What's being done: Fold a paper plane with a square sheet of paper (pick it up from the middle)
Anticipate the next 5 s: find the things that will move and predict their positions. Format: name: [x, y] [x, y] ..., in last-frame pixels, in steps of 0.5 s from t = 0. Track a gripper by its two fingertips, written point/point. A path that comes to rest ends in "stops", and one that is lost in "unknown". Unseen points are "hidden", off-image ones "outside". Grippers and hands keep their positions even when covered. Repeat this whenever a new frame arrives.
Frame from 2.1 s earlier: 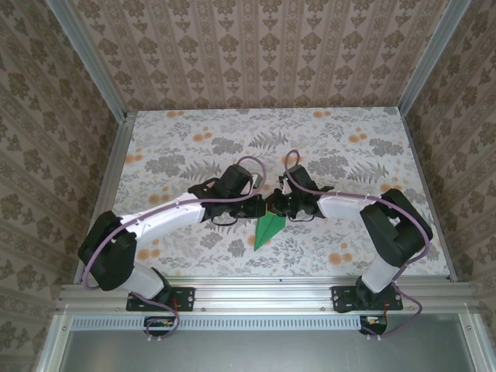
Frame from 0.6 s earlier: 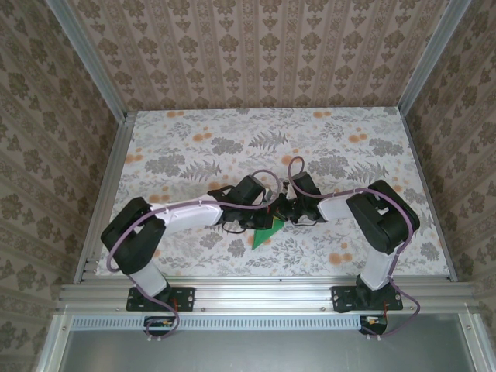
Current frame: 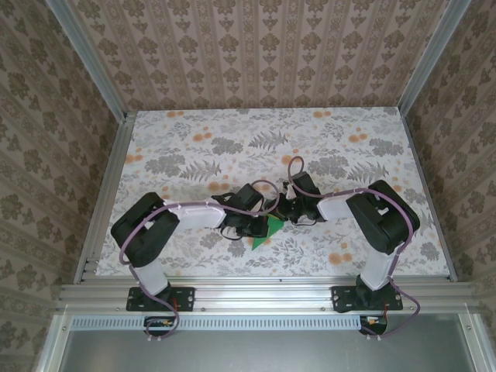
green paper: [268, 220] [267, 221] [267, 221] [267, 221] [267, 221] [268, 221] [268, 221] [269, 221] [274, 218] [284, 209] [293, 200]
robot's left gripper: [265, 235]/[265, 235] [259, 243]/[259, 243] [240, 259]/[241, 260] [251, 222]/[253, 222] [260, 222]/[261, 222] [258, 227]/[258, 227] [260, 228]/[260, 228] [261, 229]/[262, 228] [264, 229]/[264, 229] [264, 229]/[264, 229] [255, 214]/[257, 214]
robot's right gripper: [267, 213]/[268, 213] [267, 214]/[268, 215] [266, 214]/[267, 215] [276, 199]/[283, 203] [284, 217]/[293, 221] [278, 221]/[287, 225] [273, 219]/[281, 224] [269, 217]/[276, 222] [268, 217]/[273, 221] [270, 222]/[272, 222] [280, 209]/[280, 210]

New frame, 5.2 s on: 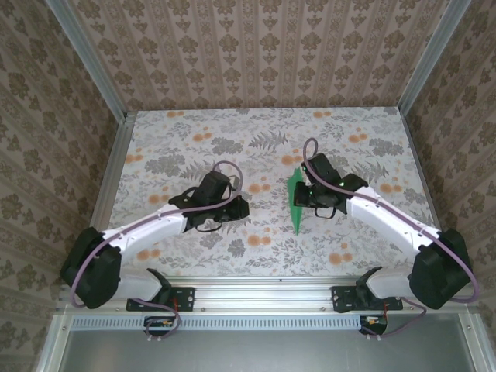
green paper: [297, 197] [308, 206] [282, 216] [270, 221] stops
robot's left gripper: [246, 210]/[248, 210] [221, 208]/[225, 207] [205, 214]/[212, 211] [205, 216]/[214, 213] [204, 212]/[222, 205] [205, 207]/[228, 200] [218, 209]/[239, 202] [225, 212]/[247, 206] [230, 215]/[251, 209] [240, 218]/[259, 214] [243, 222]/[261, 218]
robot's right gripper: [297, 198]/[297, 198] [315, 202]/[315, 202] [272, 222]/[277, 219] [259, 219]/[281, 210] [287, 202]/[304, 204] [280, 207]/[286, 210] [277, 219]/[278, 220] [277, 223]/[278, 223] [280, 229]/[280, 229] stops

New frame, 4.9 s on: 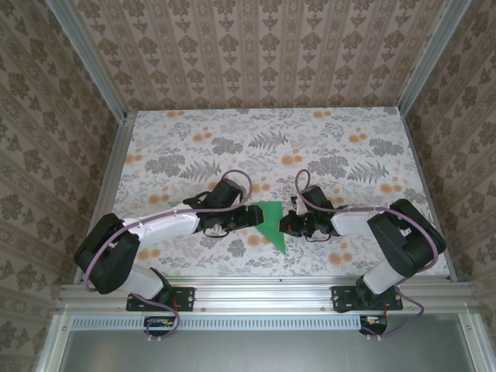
robot's left gripper: [243, 223]/[260, 219] [245, 221]/[262, 216] [247, 226]/[262, 222] [252, 230]/[265, 227] [259, 224]/[269, 221] [267, 220]/[269, 219] stops
robot's right gripper: [279, 229]/[280, 230] [278, 229]/[278, 229] [278, 228]/[279, 229] [278, 228]/[278, 229] [277, 228]/[278, 229] [277, 228]/[278, 229] [278, 226]/[281, 227] [295, 218]/[303, 218] [274, 248]/[282, 240] [268, 241]/[275, 233] [268, 238]/[272, 233]

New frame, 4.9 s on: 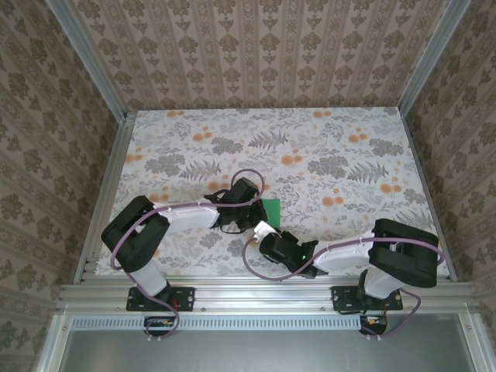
green paper: [270, 219] [268, 217] [266, 216] [268, 213] [269, 211] [270, 210] [272, 210] [275, 211] [277, 212] [278, 212] [282, 211]
robot's left gripper: [265, 219]/[265, 219] [264, 219]/[264, 219] [244, 216]/[256, 210] [241, 216]/[251, 211] [249, 217]/[257, 213] [263, 211]/[268, 209] [268, 211]/[273, 210] [271, 212]/[274, 211] [273, 210]/[277, 209] stops
robot's right gripper: [267, 239]/[272, 233] [270, 235]/[270, 235] [271, 235]/[271, 235] [273, 230]/[273, 230] [274, 227]/[274, 227] [275, 227]/[275, 227] [275, 227]/[276, 227] [278, 228]/[282, 229] [278, 225]/[284, 226] [276, 223]/[283, 223] [281, 221]/[281, 221]

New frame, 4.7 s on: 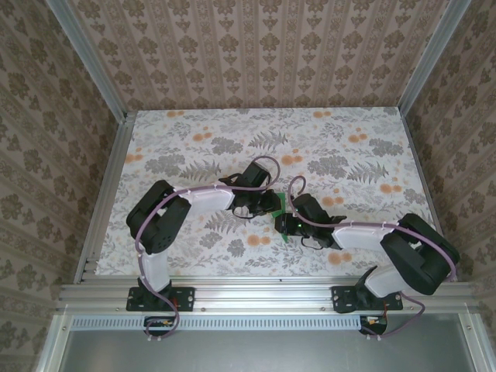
green paper: [279, 212] [283, 211] [288, 211] [284, 211] [271, 212] [264, 217] [256, 221] [256, 221] [257, 221] [259, 219] [260, 218]
robot's left gripper: [275, 209]/[279, 208] [272, 204]/[279, 202] [274, 203]/[281, 201] [284, 201]/[290, 200] [238, 192]/[245, 189] [235, 207]/[242, 204] [238, 212]/[245, 209] [247, 215]/[253, 213] [250, 215]/[256, 213] stops
robot's right gripper: [276, 222]/[283, 223] [284, 221]/[284, 221] [285, 221]/[285, 221] [286, 222]/[286, 222] [263, 225]/[263, 225] [260, 239]/[260, 239] [259, 236]/[259, 236] [258, 233]/[258, 233] [257, 232]/[259, 232] [261, 232]/[268, 233] [262, 231]/[270, 231]

